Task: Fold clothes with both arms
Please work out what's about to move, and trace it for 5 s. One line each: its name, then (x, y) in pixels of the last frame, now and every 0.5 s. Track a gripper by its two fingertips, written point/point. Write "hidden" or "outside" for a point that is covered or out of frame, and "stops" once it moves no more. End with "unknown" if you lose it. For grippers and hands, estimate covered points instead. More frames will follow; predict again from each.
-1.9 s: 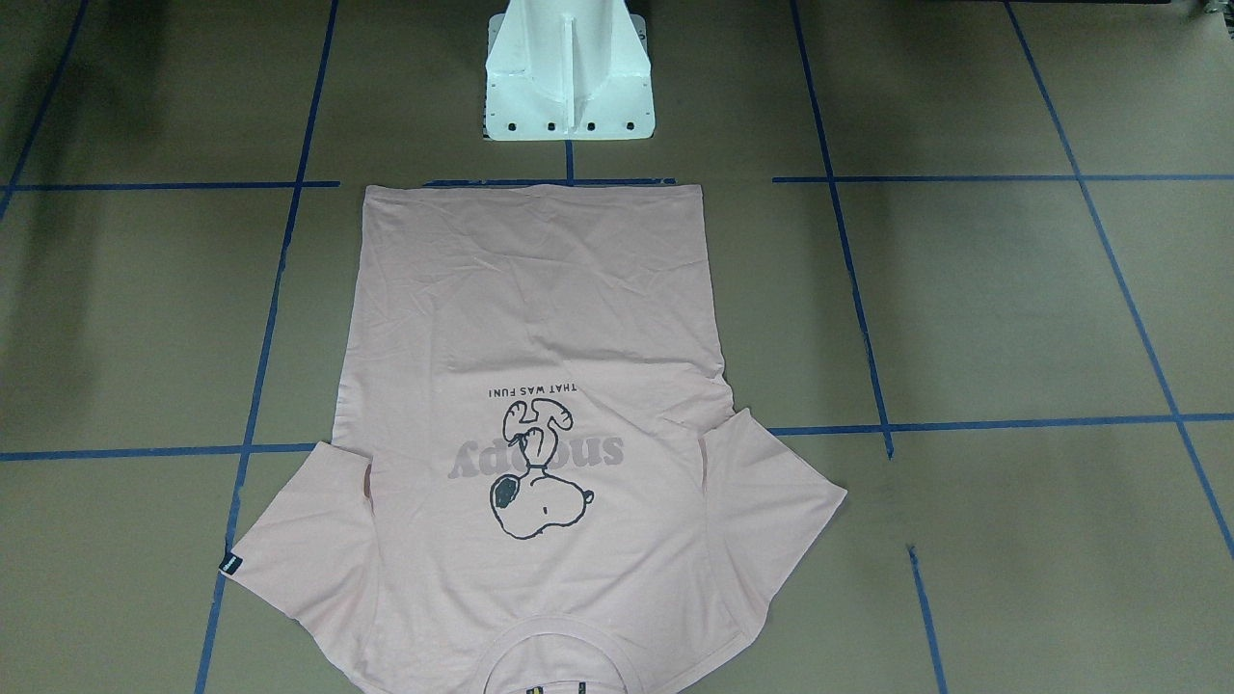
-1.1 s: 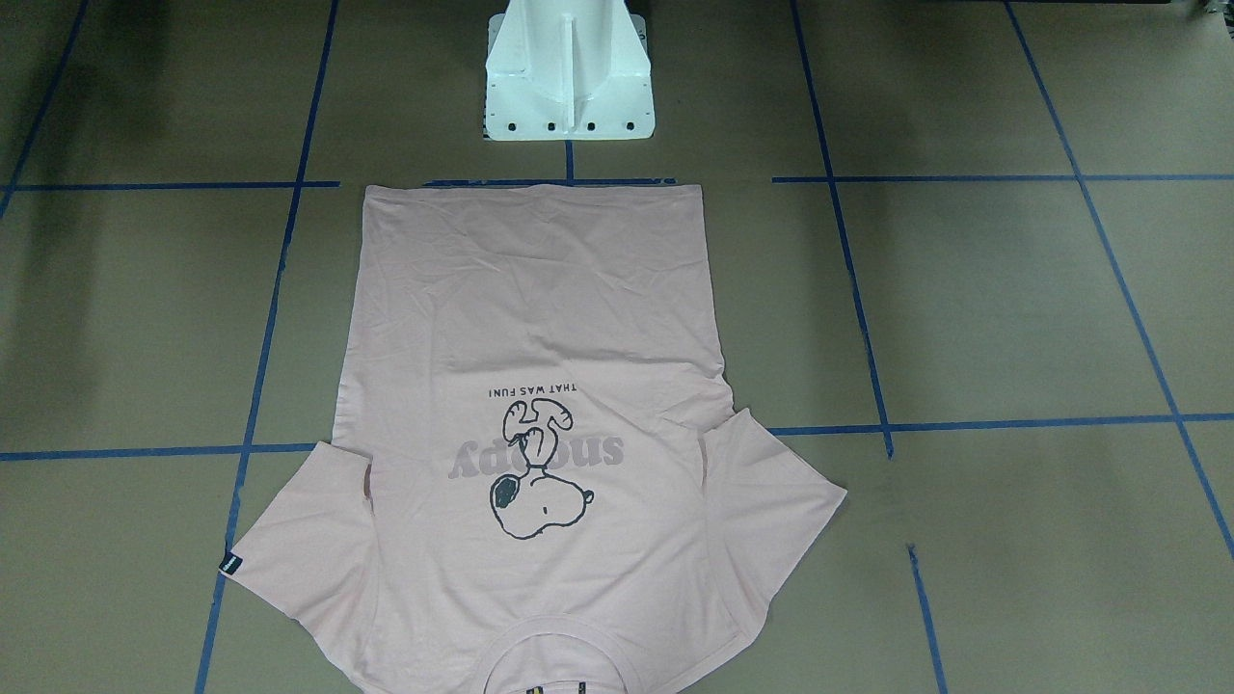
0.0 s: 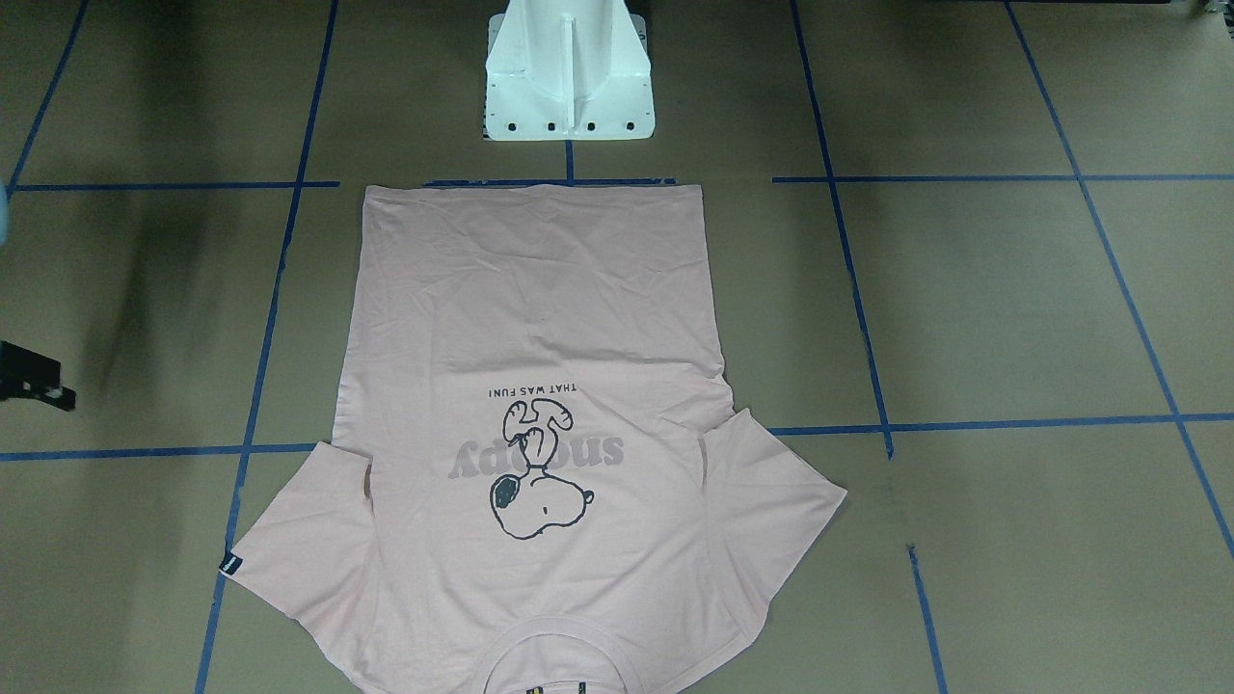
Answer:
robot's right gripper: (68, 405)/outside (198, 499)/(122, 516) (222, 531)/(158, 543) (253, 555)/(193, 561) (259, 564)/(207, 569) (256, 570)/(213, 573) (247, 571)/(219, 573) (244, 577)/(242, 578) (361, 557)/(358, 558) (425, 542)/(423, 543) (430, 565)/(427, 565)

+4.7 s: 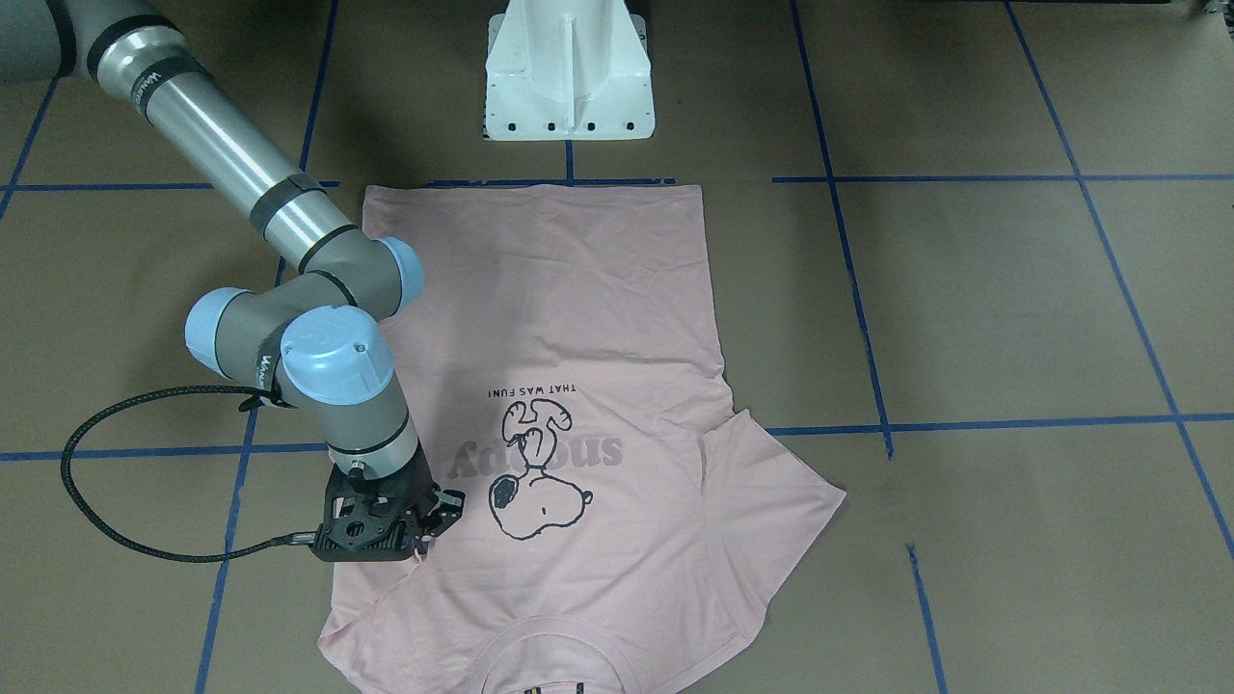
robot's left gripper: outside outside (1230, 297)/(1157, 285) (985, 392)/(914, 389) (882, 464)/(818, 460) (860, 488)/(811, 485) (857, 496)/(815, 493) (826, 497)/(825, 497) (746, 462)/(745, 462) (671, 488)/(671, 488) (661, 507)/(660, 507)
robot's right gripper: (426, 554)/(424, 554) (430, 570)/(428, 570) (440, 566)/(398, 567) (383, 495)/(308, 500) (324, 443)/(252, 448) (315, 433)/(243, 439) stops

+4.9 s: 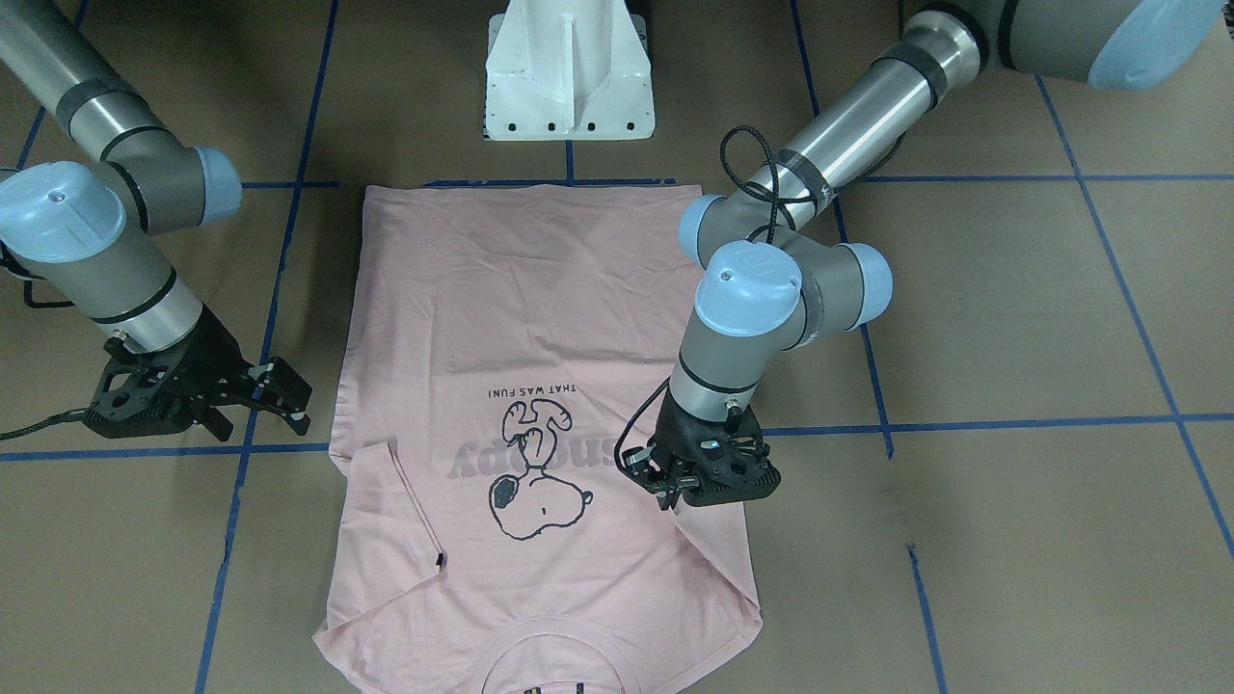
robot's left gripper: (664, 508)/(663, 508) (673, 490)/(638, 492) (705, 424)/(649, 422) (729, 396)/(677, 394) (731, 387)/(681, 388) (731, 387)/(681, 388) (730, 386)/(680, 388) (728, 382)/(678, 384) (705, 291)/(662, 297) (704, 205)/(665, 217) (719, 194)/(683, 208)
robot's right gripper: (305, 432)/(233, 439) (313, 428)/(241, 434) (366, 330)/(308, 328) (392, 225)/(345, 215) (401, 210)/(362, 195) (402, 211)/(365, 196) (396, 209)/(365, 194) (382, 202)/(381, 202) (387, 188)/(387, 188) (389, 176)/(389, 176) (386, 177)/(386, 177)

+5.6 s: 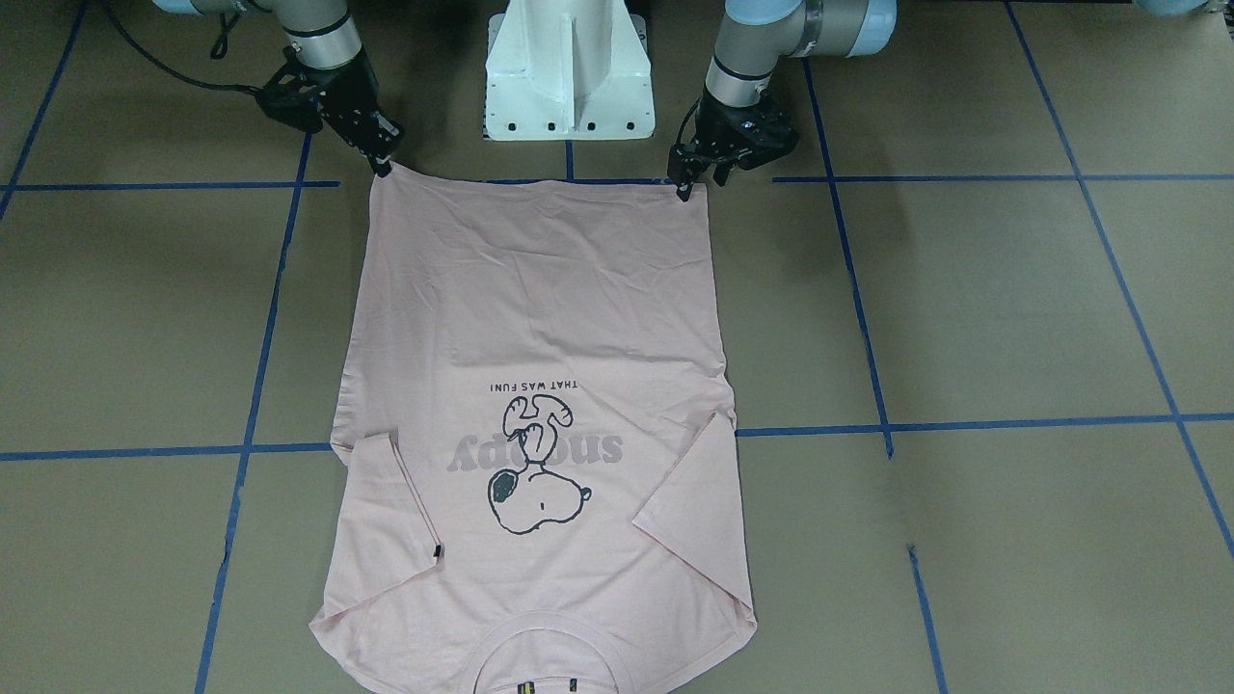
pink Snoopy T-shirt: (536, 447) (536, 447) (536, 447) (536, 447) (538, 431) (544, 372) (547, 405) (550, 438) (552, 460) (553, 467) (552, 473)
robot's left gripper: (717, 190)/(683, 203) (714, 191)/(686, 203) (711, 190)/(686, 200) (693, 193)/(693, 193) (686, 145)/(686, 145) (686, 89)/(685, 89) (711, 143)/(711, 143) (747, 259)/(746, 259) (771, 385)/(771, 385) (771, 471)/(771, 472) (776, 496)/(775, 496)
robot's right gripper: (385, 178)/(385, 178) (385, 178)/(385, 177) (385, 178)/(385, 178) (384, 178)/(383, 178) (375, 167)/(375, 167) (358, 134)/(357, 134) (363, 193)/(362, 193) (346, 322)/(346, 322) (328, 462)/(327, 461) (338, 534)/(337, 534) (343, 571)/(343, 571)

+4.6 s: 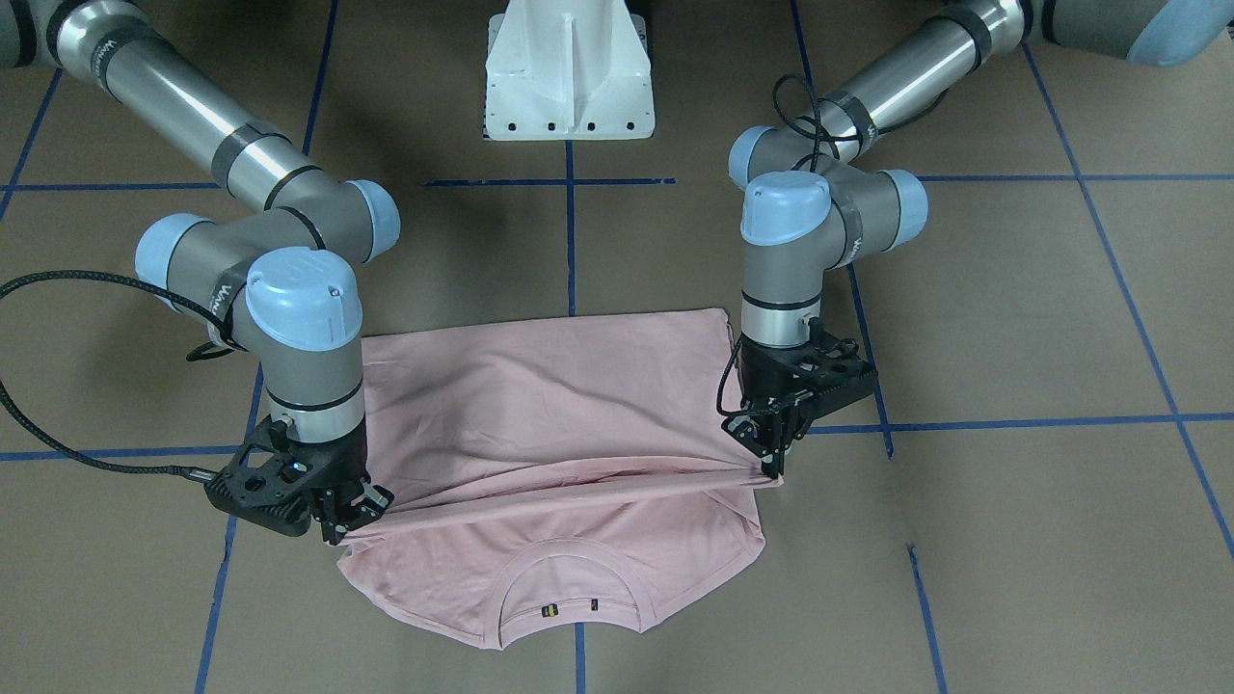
robot's left gripper: (774, 482)/(773, 482) (778, 499)/(778, 499) (788, 517)/(788, 517) (784, 535)/(782, 536) (787, 534)/(772, 540) (784, 497)/(769, 502) (786, 479)/(771, 483) stops
robot's right gripper: (339, 544)/(338, 544) (342, 573)/(341, 573) (331, 579)/(331, 579) (331, 577)/(330, 576) (340, 580)/(322, 574) (373, 533)/(302, 511) (371, 388)/(318, 369) (379, 367)/(344, 352) (373, 374)/(340, 358) (360, 369)/(358, 368) (353, 331)/(353, 331)

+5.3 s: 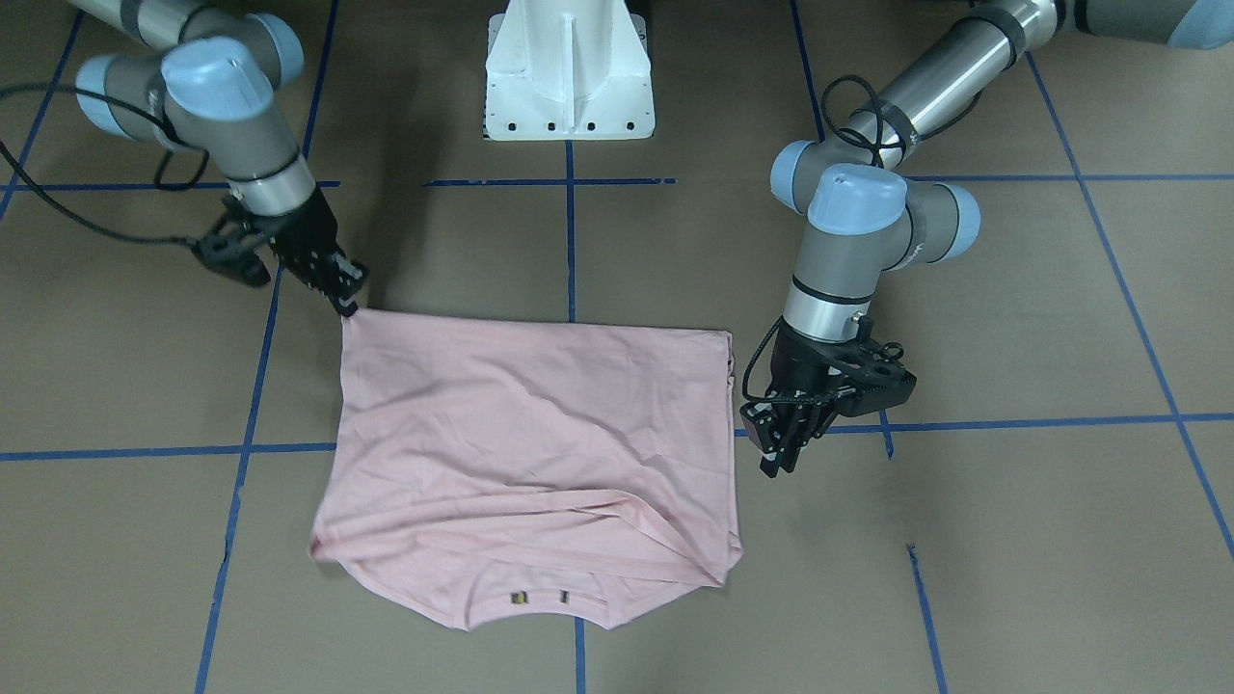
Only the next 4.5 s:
pink Snoopy T-shirt: (530, 461) (496, 367) (462, 274) (448, 233) (449, 233) (449, 233) (449, 233) (476, 259) (511, 294) (544, 326)
robot's left gripper: (776, 459)/(760, 463) (731, 408)/(713, 412) (683, 327)/(659, 331) (654, 243)/(626, 251) (658, 238)/(631, 247) (657, 246)/(637, 253) (649, 252)/(644, 254) (655, 262)/(655, 262) (679, 290)/(678, 290) (727, 441)/(727, 441)
robot's right gripper: (359, 234)/(359, 234) (400, 74)/(400, 74) (415, 41)/(392, 38) (427, 137)/(373, 126) (415, 194)/(363, 181) (412, 202)/(359, 189) (410, 204)/(357, 191) (408, 207)/(356, 193) (406, 209)/(354, 195) (395, 216)/(343, 201)

